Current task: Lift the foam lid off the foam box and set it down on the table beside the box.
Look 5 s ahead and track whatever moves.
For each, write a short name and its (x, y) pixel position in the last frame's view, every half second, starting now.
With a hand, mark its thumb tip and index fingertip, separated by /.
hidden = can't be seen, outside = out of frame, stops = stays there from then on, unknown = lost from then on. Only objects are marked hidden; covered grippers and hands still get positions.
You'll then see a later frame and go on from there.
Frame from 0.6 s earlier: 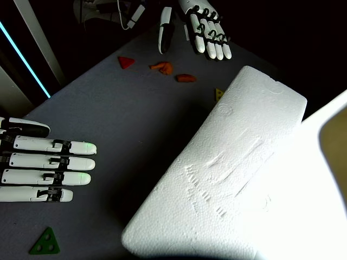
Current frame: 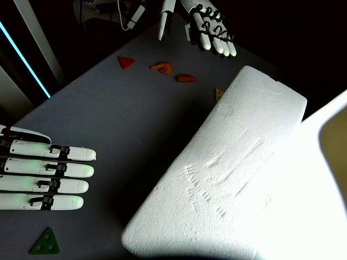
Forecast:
left robot hand: (51, 141)/(96, 155) (61, 166)/(91, 190) (70, 191)/(86, 225) (80, 216)/(81, 259) (103, 220)/(108, 259) (116, 222)/(127, 259) (123, 216)/(138, 259) (138, 209)/(153, 259) (147, 208)/(160, 259) (148, 207)/(161, 259) (145, 201)/(158, 259)
right robot hand: (160, 40)/(208, 49) (178, 47)/(233, 51) (196, 55)/(258, 53) (214, 62)/(283, 55) (219, 71)/(286, 67) (222, 76)/(289, 75) (222, 80)/(287, 81) (223, 85)/(290, 87) (225, 90)/(292, 91) (226, 91)/(290, 89) (226, 87)/(289, 83)

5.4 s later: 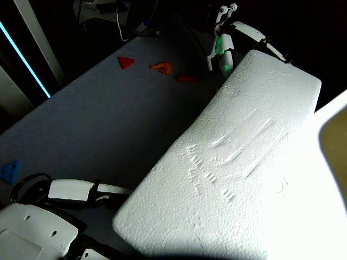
white foam lid: (231, 163) (217, 149) (192, 134) (166, 123) (148, 120) (135, 121) (132, 126) (131, 133) (131, 136) stops
left robot hand: (138, 194)/(152, 259) (114, 171)/(142, 251) (77, 152)/(122, 236) (55, 136)/(87, 215) (39, 131)/(68, 199) (31, 132)/(58, 191) (35, 140)/(59, 193) (44, 150)/(69, 198) (55, 144)/(85, 183) (65, 128)/(103, 155) (74, 113)/(120, 127)
right robot hand: (228, 78)/(291, 67) (222, 63)/(285, 48) (209, 48)/(271, 32) (195, 34)/(255, 24) (180, 34)/(237, 25) (169, 37)/(222, 35) (161, 48)/(211, 57) (161, 60)/(208, 72) (160, 62)/(207, 73) (156, 56)/(204, 66) (152, 50)/(201, 60)

